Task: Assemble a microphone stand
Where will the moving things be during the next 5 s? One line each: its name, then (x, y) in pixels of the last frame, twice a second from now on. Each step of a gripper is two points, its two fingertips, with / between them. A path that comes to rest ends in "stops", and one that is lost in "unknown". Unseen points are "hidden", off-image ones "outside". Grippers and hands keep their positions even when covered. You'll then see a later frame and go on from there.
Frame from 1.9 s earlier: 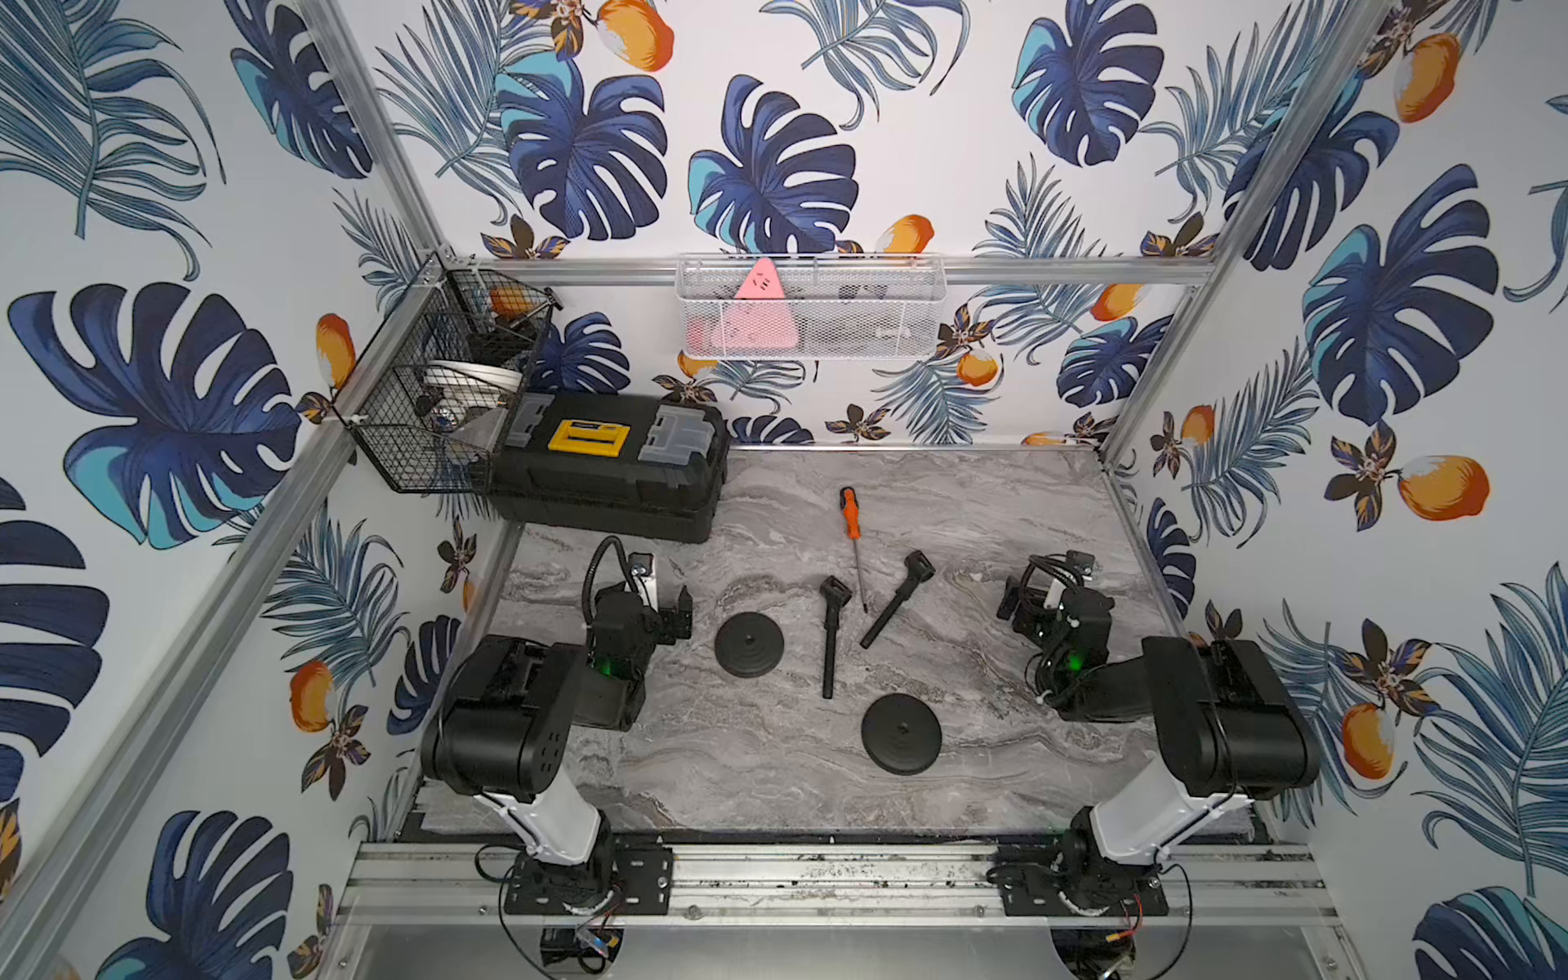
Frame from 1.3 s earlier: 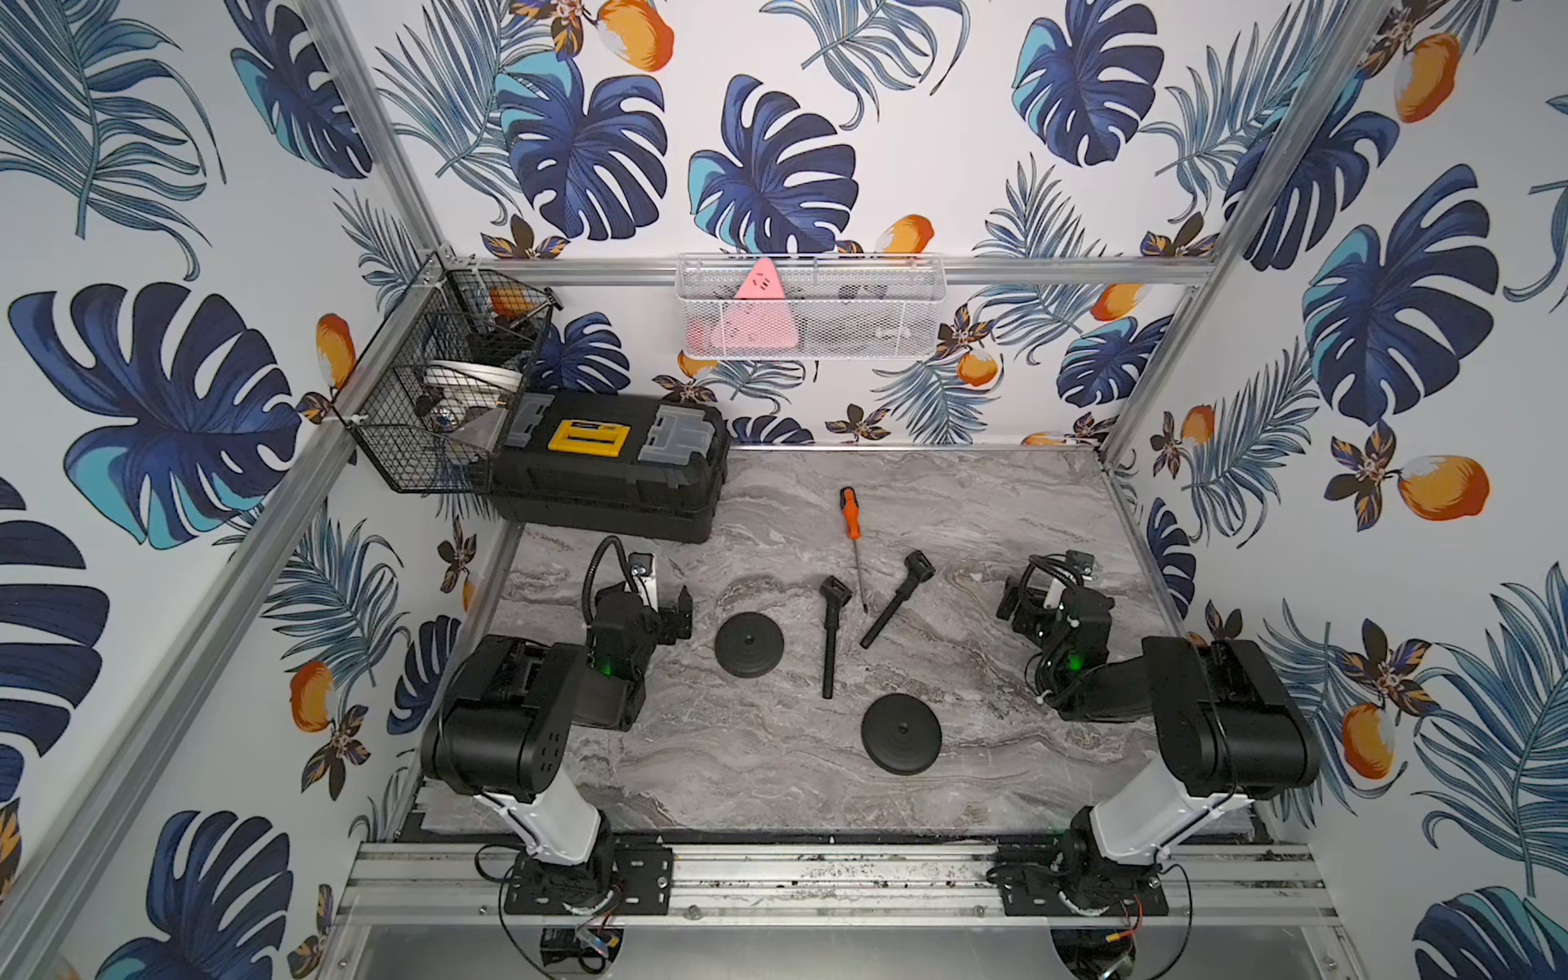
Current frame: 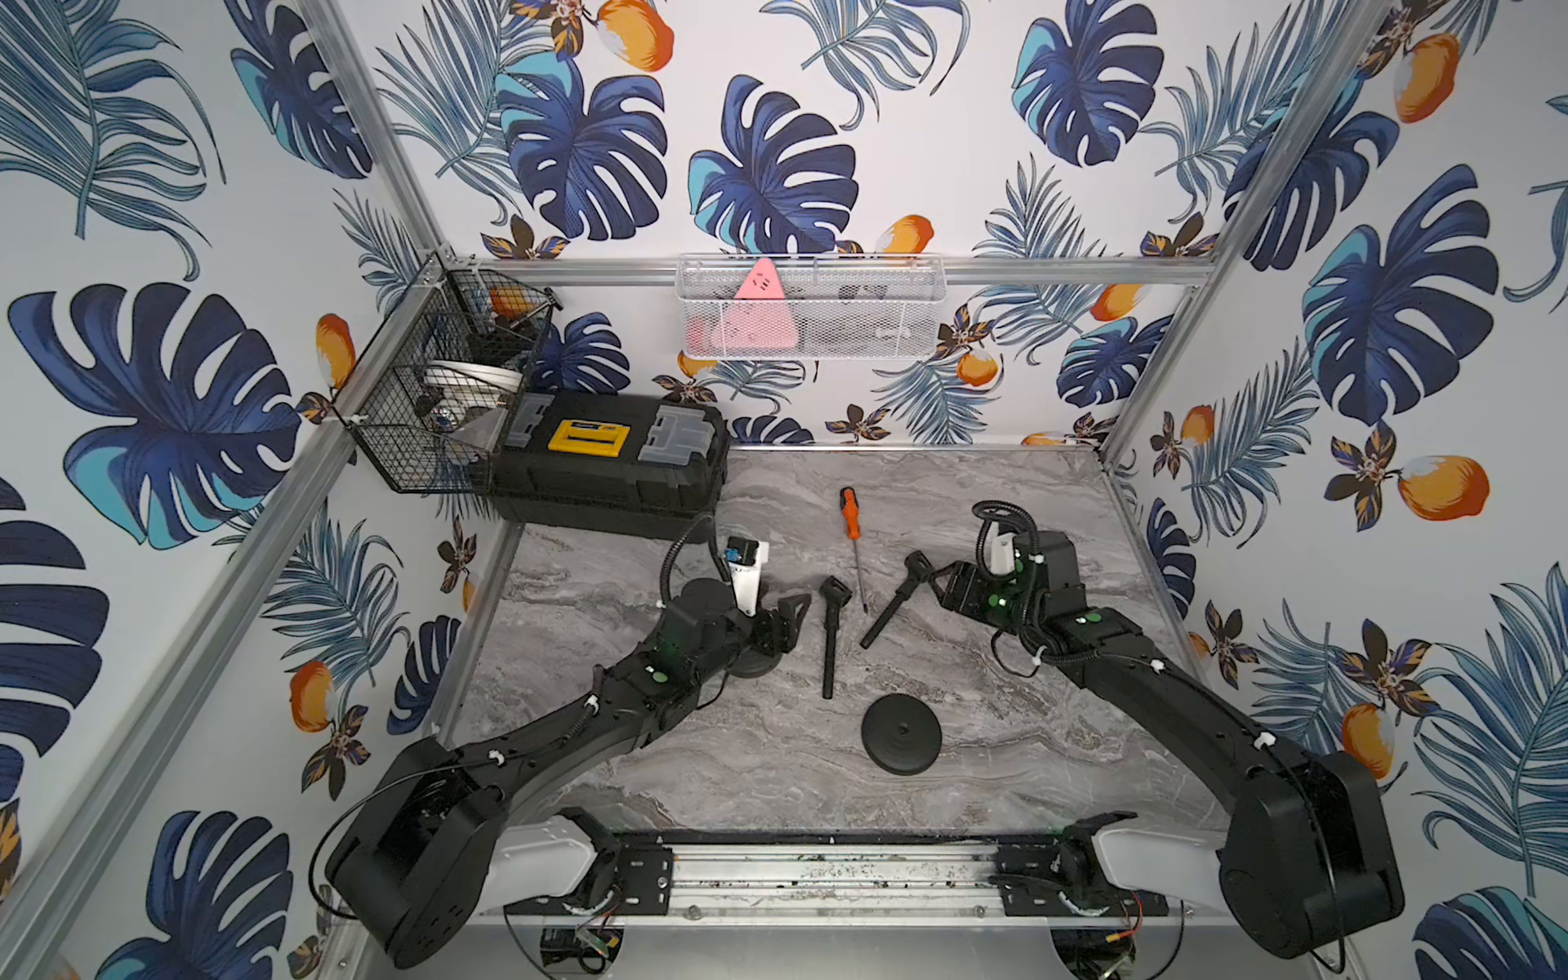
black stand pole with mic clip: (897, 598) (897, 598) (897, 598) (897, 598) (897, 597) (895, 590) (894, 584) (918, 586) (947, 590) (977, 595) (971, 600)
robot's left gripper: (770, 585)/(809, 598) (798, 626)/(838, 646) (795, 631)/(835, 653) (793, 630)/(833, 652) (791, 630)/(832, 652) (789, 630)/(830, 652) (787, 632)/(829, 654) (821, 647)/(861, 676) (867, 688)/(902, 736) stops
robot's right gripper: (930, 577)/(962, 589) (913, 599)/(940, 615) (904, 591)/(927, 609) (904, 587)/(921, 601) (897, 578)/(912, 592) (896, 577)/(909, 589) (899, 576)/(906, 583) (945, 559)/(954, 564) (981, 578)/(992, 580) stops

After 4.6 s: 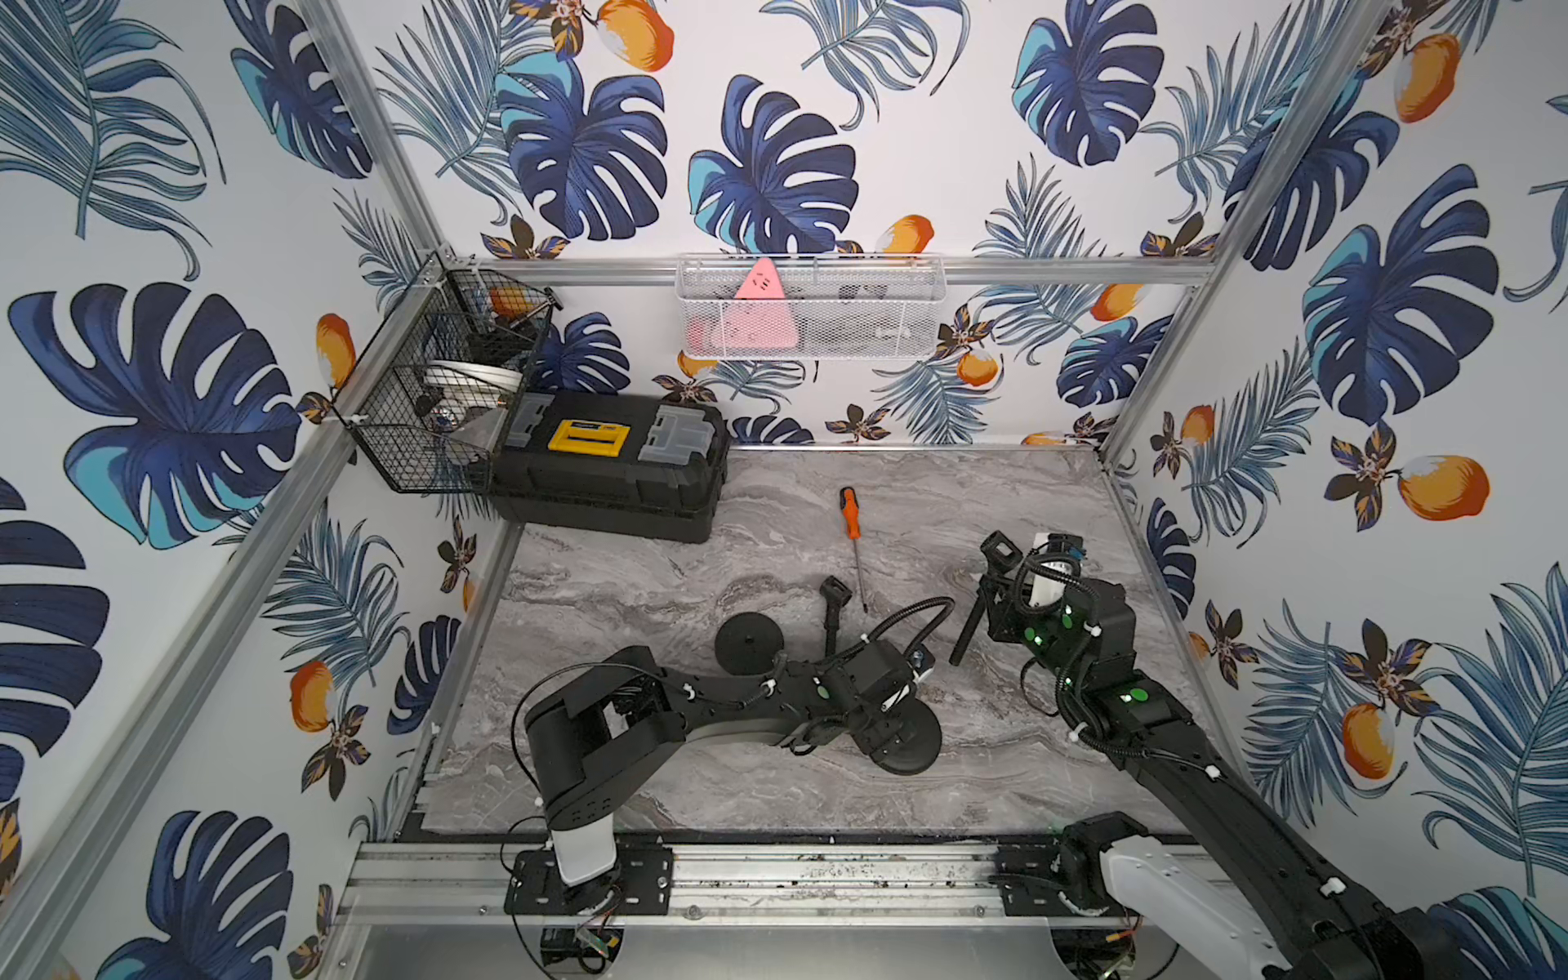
black stand pole with mic clip: (983, 595) (969, 601) (955, 606) (938, 614) (915, 634) (909, 639) stops
black round stand base: (902, 733) (899, 716) (896, 699) (894, 686) stops
robot's left gripper: (871, 685)/(903, 731) (877, 681)/(909, 726) (878, 652)/(914, 686) (815, 638)/(859, 671) (833, 641)/(873, 678) (844, 644)/(882, 684) (845, 644)/(883, 683) (847, 644)/(884, 684) (848, 646)/(885, 686) (846, 647)/(883, 690) (860, 649)/(893, 698)
robot's right gripper: (985, 579)/(996, 580) (984, 579)/(995, 580) (972, 582)/(983, 583) (930, 606)/(941, 602) (910, 628)/(919, 619) (906, 639)/(915, 630) stops

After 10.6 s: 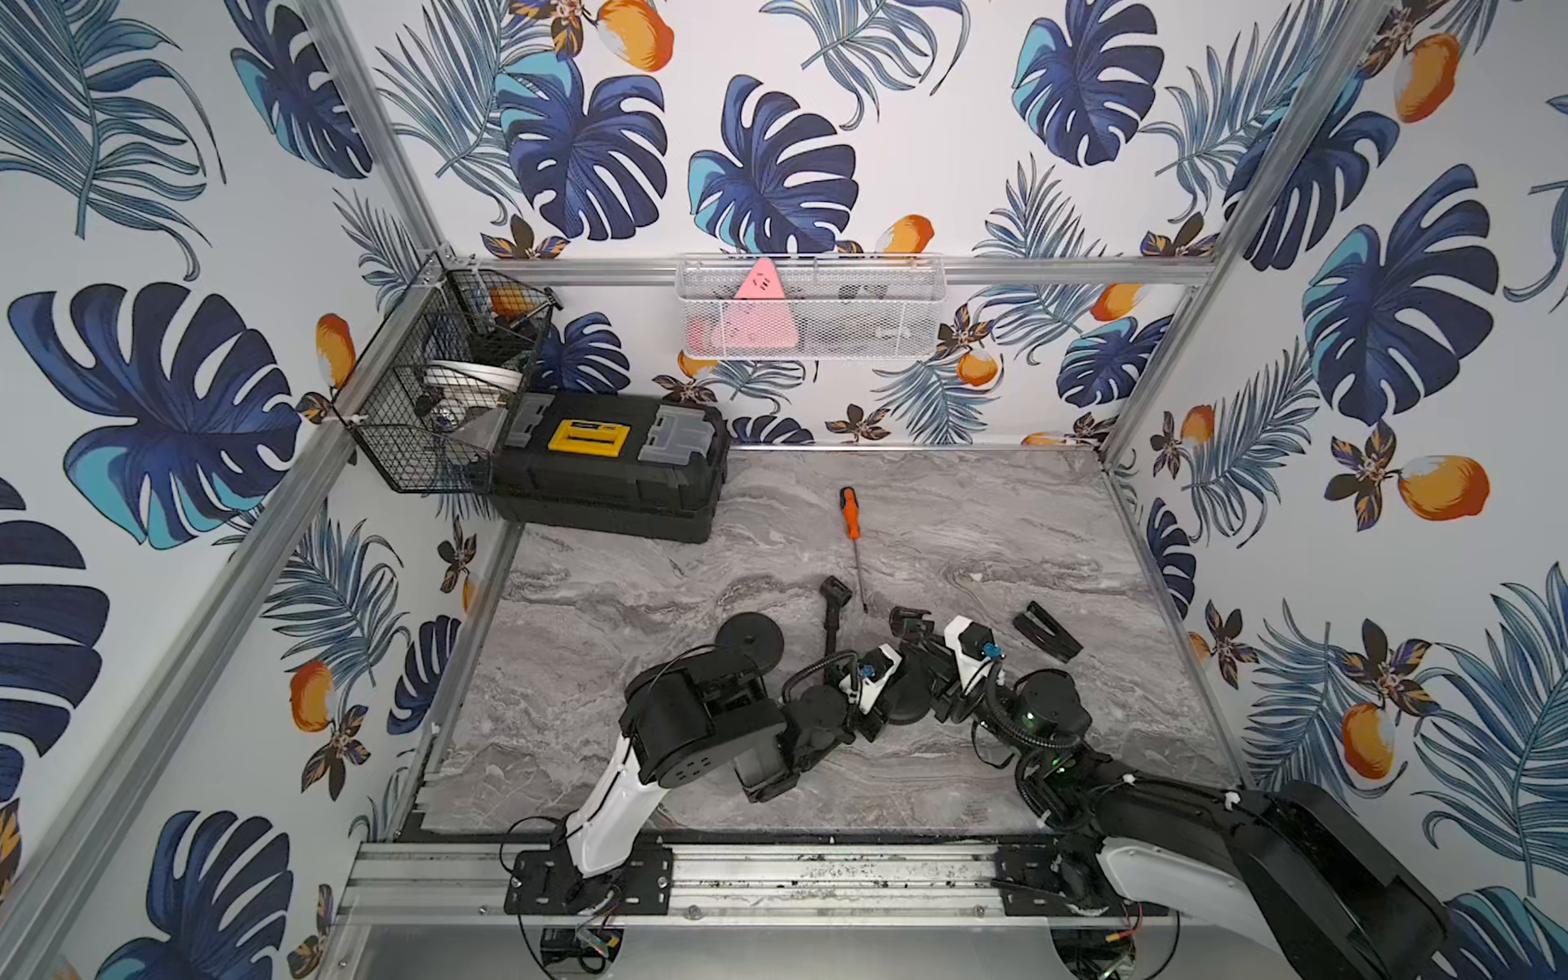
robot's left gripper: (889, 658)/(908, 677) (900, 658)/(914, 673) (904, 662)/(912, 670) (903, 666)/(911, 675) (886, 675)/(894, 684) (881, 679)/(889, 688) (882, 679)/(889, 688) (882, 679)/(889, 688) (881, 679)/(889, 687) (867, 679)/(890, 706) (872, 681)/(891, 705)
robot's right gripper: (903, 642)/(912, 634) (904, 642)/(913, 634) (904, 642)/(913, 634) (902, 652)/(928, 629) (912, 667)/(936, 647) (896, 683)/(914, 660) (886, 677)/(901, 654) (880, 667)/(892, 647) stops

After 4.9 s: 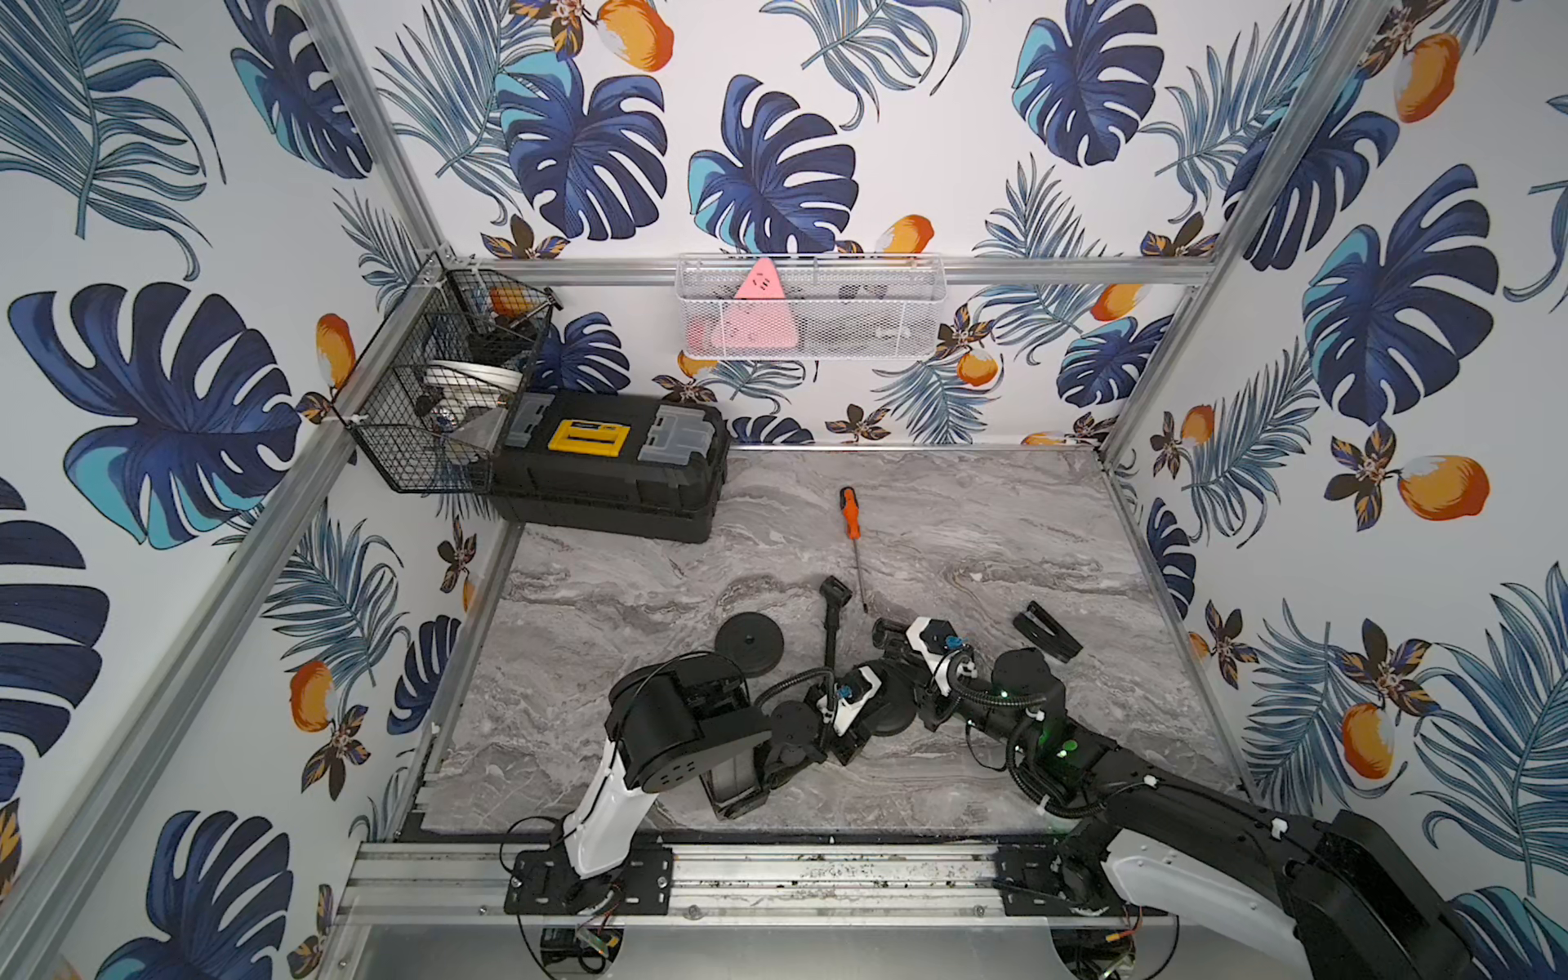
robot's right gripper: (882, 660)/(890, 649) (890, 656)/(902, 648) (890, 654)/(903, 649) (898, 659)/(912, 653) (892, 658)/(905, 652) (890, 668)/(927, 647) (893, 683)/(916, 656) (884, 688)/(898, 660) (874, 675)/(883, 652) stops

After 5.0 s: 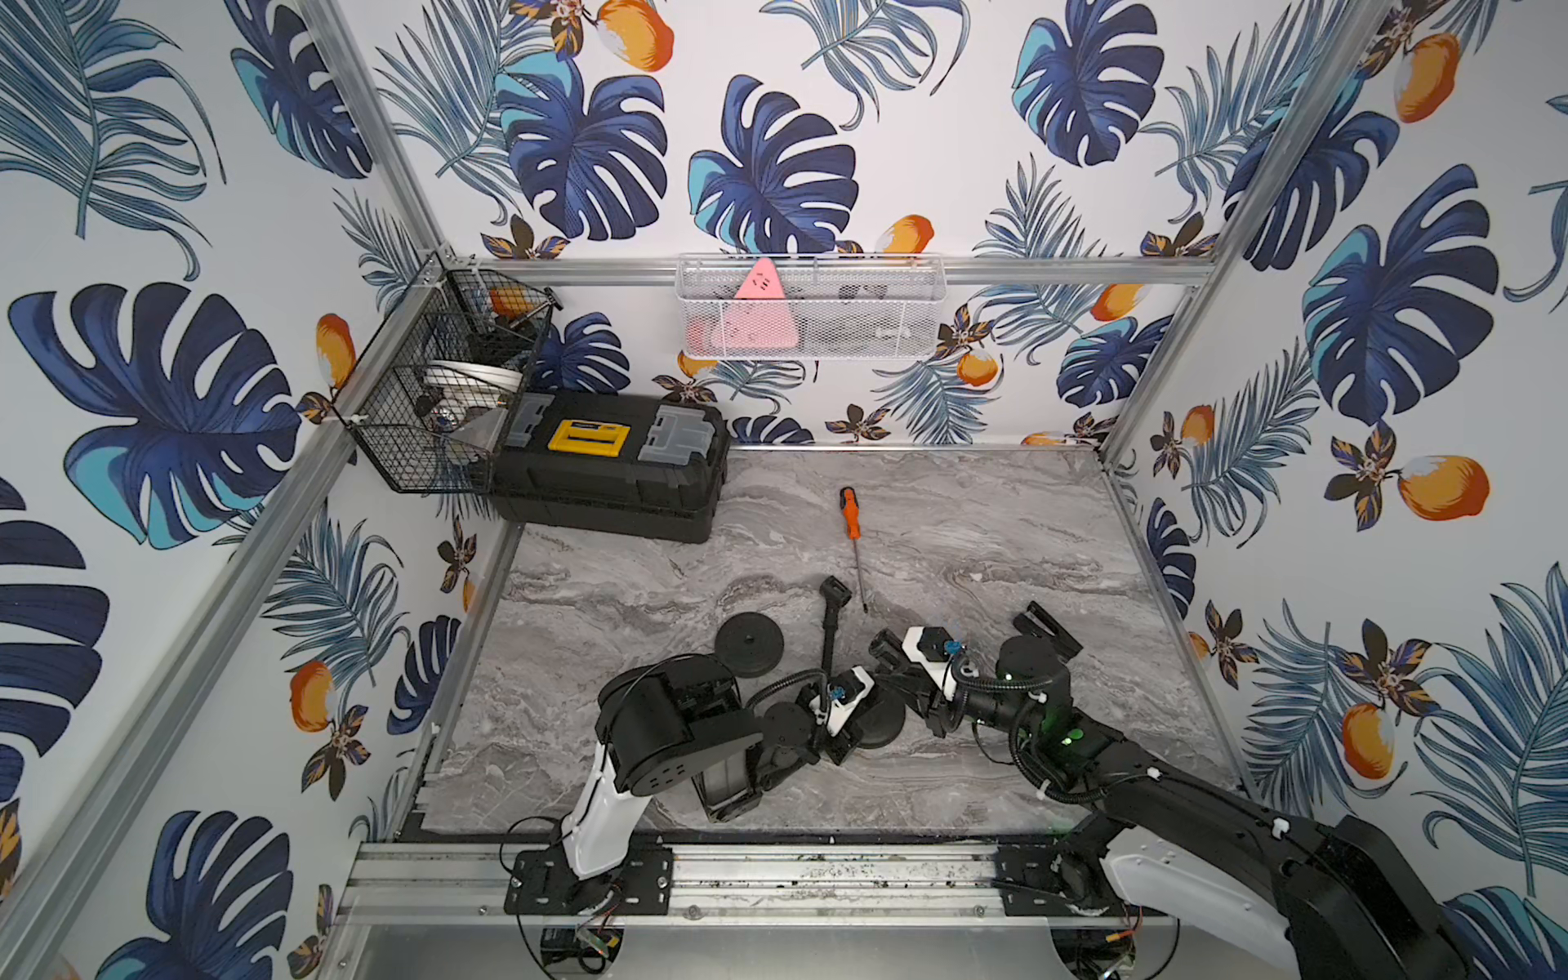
robot's right gripper: (875, 676)/(881, 663) (867, 670)/(877, 660) (868, 664)/(880, 657) (874, 661)/(887, 655) (877, 671)/(920, 650) (899, 684)/(932, 652) (887, 694)/(903, 661) (875, 687)/(884, 655) (870, 666)/(872, 654) stops

